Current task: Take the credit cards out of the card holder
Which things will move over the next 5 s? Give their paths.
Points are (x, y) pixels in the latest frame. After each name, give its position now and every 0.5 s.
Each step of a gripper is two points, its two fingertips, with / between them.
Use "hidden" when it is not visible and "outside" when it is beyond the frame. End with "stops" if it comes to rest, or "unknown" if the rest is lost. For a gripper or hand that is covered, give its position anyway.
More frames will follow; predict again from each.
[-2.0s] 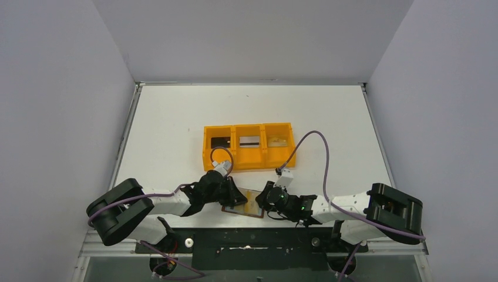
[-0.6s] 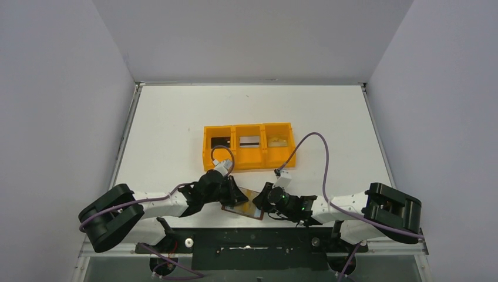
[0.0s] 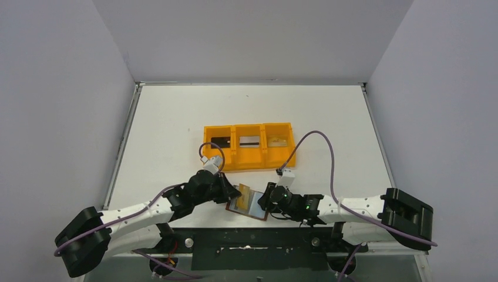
gold credit card: (243, 197) (235, 192) (231, 191) (235, 191) (241, 190) (243, 188) (244, 188) (244, 188) (259, 172) (278, 153) hidden
robot's left gripper: (241, 193)/(241, 193) (233, 190)/(233, 190) (229, 189)/(229, 189) (232, 189)/(232, 189) (239, 187)/(239, 187) (240, 186)/(240, 186) (240, 186)/(240, 186) (240, 186)/(240, 186) (229, 184)/(238, 183) (200, 175)/(219, 169) (186, 164)/(205, 158)
robot's right gripper: (259, 202)/(262, 202) (246, 195)/(250, 195) (252, 201)/(256, 201) (247, 193)/(261, 192) (246, 187)/(254, 185) (246, 187)/(249, 186) (247, 189)/(249, 188) (247, 189)/(247, 188) (256, 181)/(256, 181) (280, 153)/(280, 153) (278, 146)/(278, 146)

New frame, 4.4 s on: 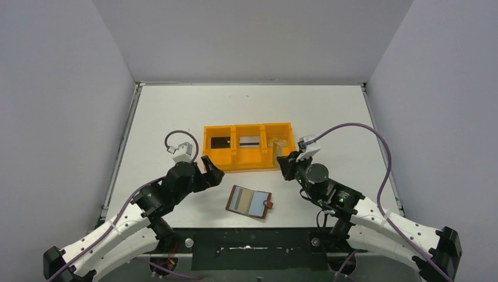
gold credit card: (278, 153) hidden hidden hidden hidden hidden hidden hidden hidden hidden (273, 142)
robot's left gripper: (204, 178)/(223, 172) (185, 164)/(204, 157) (185, 163)/(204, 158) (182, 162)/(201, 157) stops
robot's right gripper: (278, 158)/(278, 158) (279, 148)/(279, 148) (280, 147)/(280, 147) (279, 145)/(279, 145) (279, 138)/(279, 138) (277, 134)/(277, 133) (277, 138)/(278, 132) (275, 144)/(277, 134) (269, 135)/(276, 126) (259, 147)/(271, 145) (237, 192)/(251, 190)

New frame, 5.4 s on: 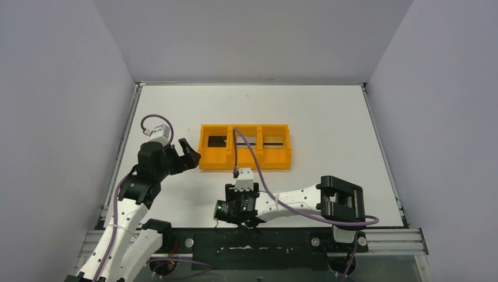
robot's left gripper: (180, 160)/(200, 154) (180, 160)/(199, 154) (182, 162)/(200, 157) (194, 164)/(208, 162) (217, 186)/(226, 185) (226, 191)/(234, 191) (216, 187)/(225, 185) (212, 186)/(221, 184) stops
robot's right gripper: (235, 198)/(248, 198) (238, 199)/(247, 199) (240, 199)/(243, 199) (243, 199)/(243, 199) (246, 199)/(246, 199) (241, 198)/(242, 198) (232, 195)/(240, 195) (238, 195)/(242, 195) (241, 195)/(241, 195) (242, 195)/(242, 195) (228, 192)/(236, 192)

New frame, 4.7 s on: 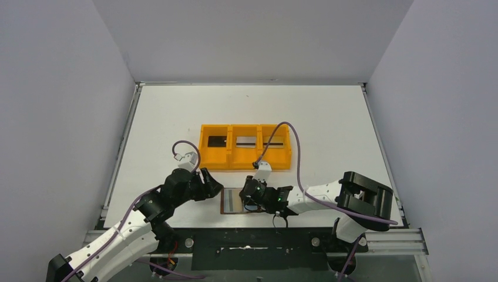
robot's left gripper: (213, 188)/(223, 186) (209, 186)/(219, 184) (208, 185)/(217, 183) (208, 186)/(218, 184) (215, 187)/(224, 185) (221, 193)/(230, 191) (228, 194)/(235, 192) (230, 196)/(236, 194) (233, 195)/(237, 194) stops

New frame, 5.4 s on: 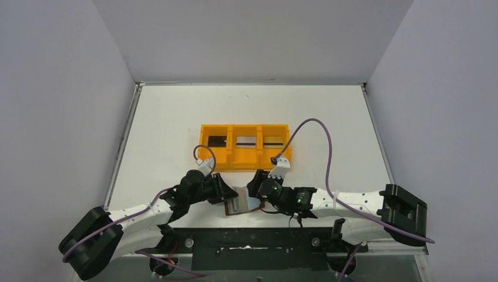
robot's left gripper: (236, 195)/(238, 194) (248, 191)/(252, 190) (253, 198)/(258, 198) (241, 191)/(247, 190) (237, 192)/(243, 191) (240, 198)/(247, 197) (241, 198)/(248, 196) (242, 197)/(248, 195) (243, 197)/(246, 195) stops
robot's right gripper: (249, 186)/(259, 187) (257, 189)/(268, 191) (267, 188)/(276, 191) (258, 187)/(263, 188) (253, 192)/(257, 192) (259, 197)/(261, 197) stops

